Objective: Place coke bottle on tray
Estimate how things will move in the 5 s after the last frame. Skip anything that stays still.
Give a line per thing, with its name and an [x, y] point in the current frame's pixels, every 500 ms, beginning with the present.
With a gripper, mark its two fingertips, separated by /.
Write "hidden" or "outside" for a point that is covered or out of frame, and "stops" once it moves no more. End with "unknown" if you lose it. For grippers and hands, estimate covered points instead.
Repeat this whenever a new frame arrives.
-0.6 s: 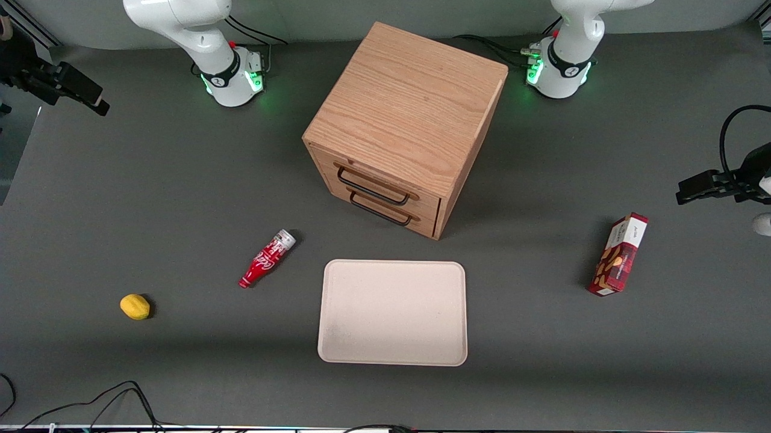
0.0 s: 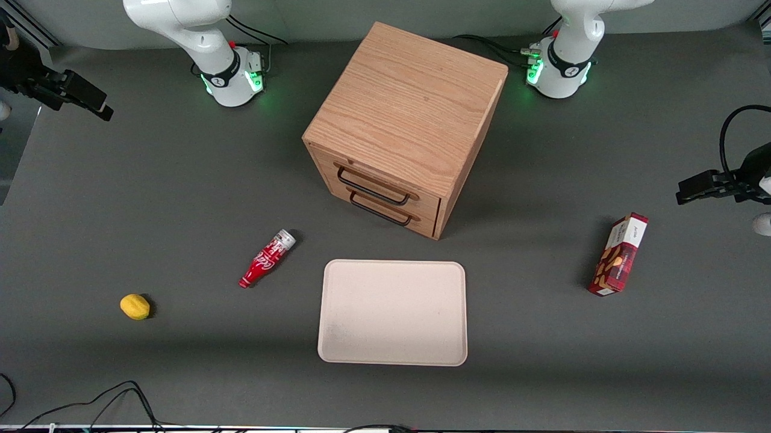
red coke bottle: [267, 257] [267, 257] [267, 257] [267, 257] [267, 257] [266, 257] [263, 260] [224, 242] [245, 254] [310, 287] [330, 299]
gripper: [65, 108]/[111, 118] [114, 143]/[155, 157] [217, 214]/[246, 239] [251, 243]/[275, 265] [259, 245]/[280, 265] [266, 249]/[279, 262] [263, 252]/[275, 264] [215, 234]/[234, 244] [241, 237]/[265, 240] [318, 283]/[337, 284] [326, 296]/[344, 296]

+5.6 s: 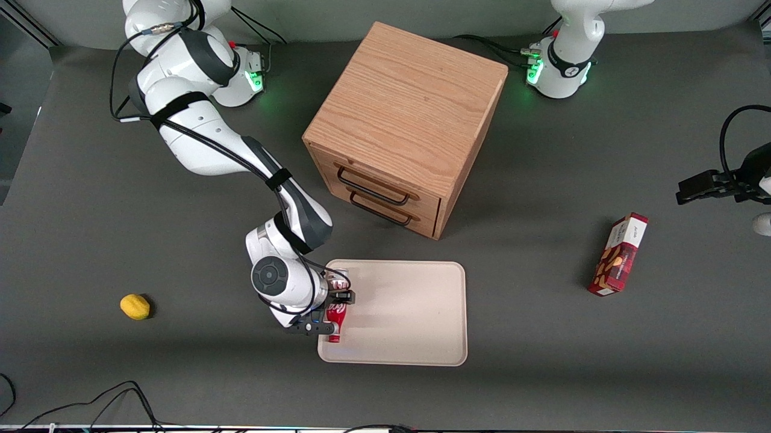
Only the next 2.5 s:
red coke bottle: [337, 307] [342, 306] [347, 306] [351, 306] [355, 306] [360, 306]
gripper: [328, 301]/[349, 301] [323, 302]/[354, 302] [318, 306]/[353, 305] [200, 246]/[247, 249] [56, 134]/[107, 147] [72, 121]/[115, 131]

